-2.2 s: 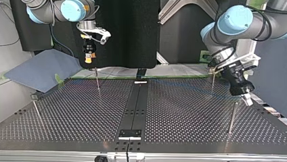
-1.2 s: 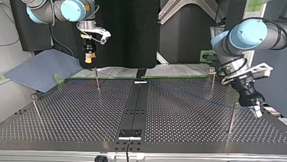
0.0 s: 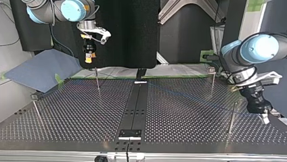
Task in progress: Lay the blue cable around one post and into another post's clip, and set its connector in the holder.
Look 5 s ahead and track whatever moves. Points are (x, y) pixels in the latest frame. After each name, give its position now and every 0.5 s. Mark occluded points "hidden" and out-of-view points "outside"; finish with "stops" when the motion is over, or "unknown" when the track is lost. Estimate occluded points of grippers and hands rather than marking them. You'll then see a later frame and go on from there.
robot's left gripper: (265, 122) (261, 121) (262, 120) (260, 117) (245, 112) (242, 110) (241, 111) (243, 111) (243, 109) (241, 107) (238, 102)

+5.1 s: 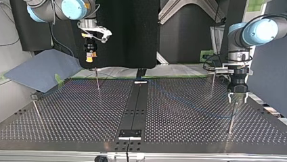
robot's left gripper: (237, 101) (234, 102) (231, 97) (229, 81) (215, 80) (199, 76) (187, 59) (172, 65) (160, 52) (162, 46) (174, 53)
robot's right gripper: (91, 57) (91, 57) (91, 57) (92, 57) (96, 59) (101, 57) (103, 57) (105, 57) (107, 55) (111, 54) (114, 51)

